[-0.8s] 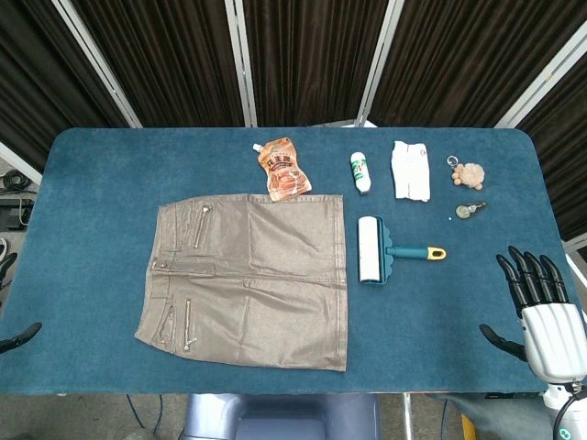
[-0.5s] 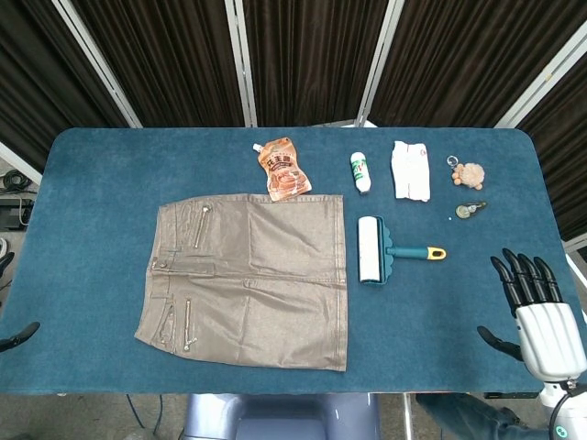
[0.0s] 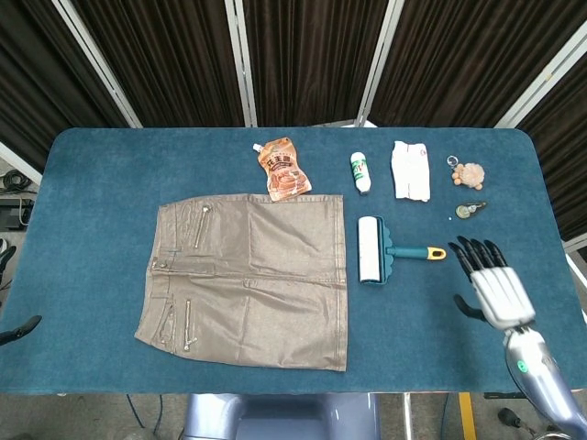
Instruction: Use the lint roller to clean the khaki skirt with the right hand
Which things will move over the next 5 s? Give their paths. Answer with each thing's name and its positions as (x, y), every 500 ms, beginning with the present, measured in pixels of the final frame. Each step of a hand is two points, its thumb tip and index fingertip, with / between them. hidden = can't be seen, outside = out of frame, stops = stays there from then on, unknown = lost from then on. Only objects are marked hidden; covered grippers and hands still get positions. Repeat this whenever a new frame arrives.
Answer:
teal lint roller: (400, 250) (400, 250) (400, 250) (400, 250) (398, 249) (393, 243) (340, 266) (289, 297) (305, 287) (316, 282) (312, 289)
left robot hand: (41, 317)/(16, 247) (44, 311)/(22, 242) (43, 309)/(21, 240) (45, 308)/(23, 239) (46, 308)/(24, 240) (47, 309)/(26, 240) (48, 310)/(26, 241) (44, 309)/(21, 240) (45, 308)/(23, 239) (48, 308)/(26, 239) (49, 309)/(28, 239)
right robot hand: (455, 296)/(449, 243) (419, 274)/(407, 231) (419, 269)/(404, 229) (417, 263)/(402, 228) (415, 257)/(404, 232) (413, 250)/(403, 231) (364, 257)/(353, 243) (310, 274)/(297, 273) (325, 254)/(309, 264) (338, 244)/(320, 261) (338, 248)/(315, 268)

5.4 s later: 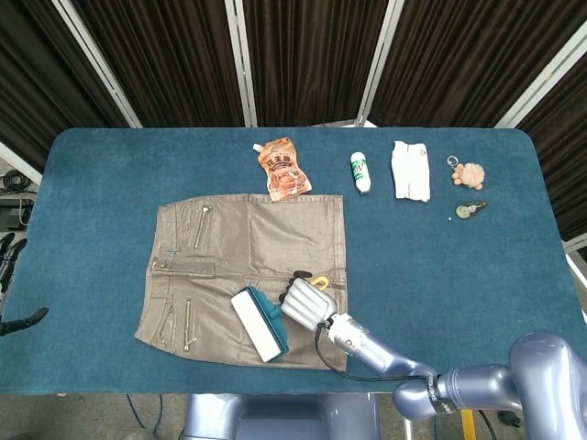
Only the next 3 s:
teal lint roller: (278, 318) (325, 280) (350, 269) (293, 309) (309, 295) (378, 270) (403, 263)
right robot hand: (309, 275)/(282, 297) (355, 239)/(327, 259) (382, 230)/(353, 247) (321, 263)/(296, 287) (338, 251)/(312, 273) (413, 235)/(380, 250) (427, 241)/(404, 231)

